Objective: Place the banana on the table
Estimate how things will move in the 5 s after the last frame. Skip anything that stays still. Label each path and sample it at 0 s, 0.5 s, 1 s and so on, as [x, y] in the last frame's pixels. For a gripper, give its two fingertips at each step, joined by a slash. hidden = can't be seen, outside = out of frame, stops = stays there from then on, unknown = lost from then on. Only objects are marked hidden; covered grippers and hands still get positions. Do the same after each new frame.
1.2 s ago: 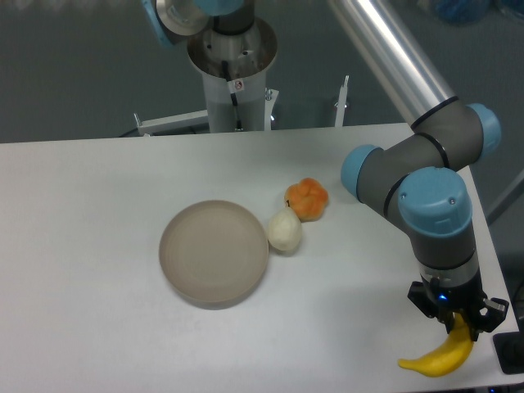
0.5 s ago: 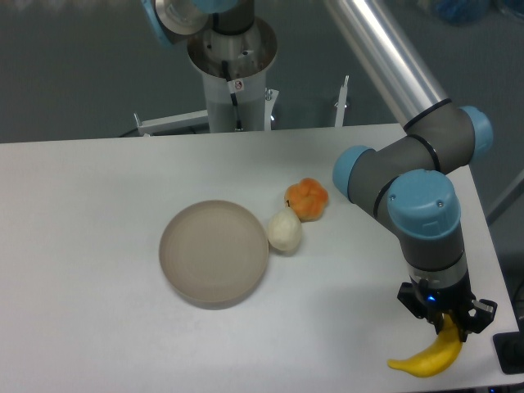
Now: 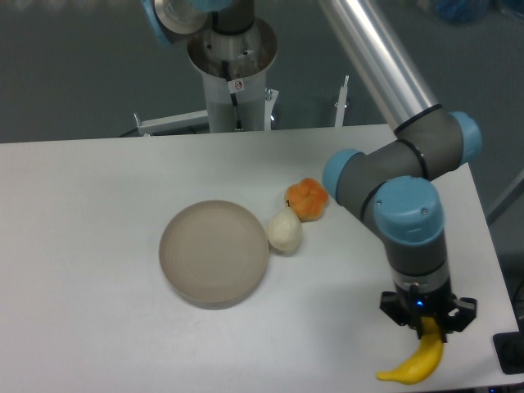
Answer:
yellow banana: [427, 341] [389, 324] [363, 298] [354, 290] [348, 289] [347, 288] [349, 289] [350, 292] stops
gripper: [445, 337]/[425, 335] [397, 320]/[379, 320] [374, 294]/[359, 290] [365, 286]/[351, 282] [359, 289]/[345, 286] [359, 288]/[345, 284] [359, 288]/[344, 285] [381, 289]/[337, 279] [417, 290]/[367, 282] [447, 295]/[395, 283] [474, 291]/[424, 271]

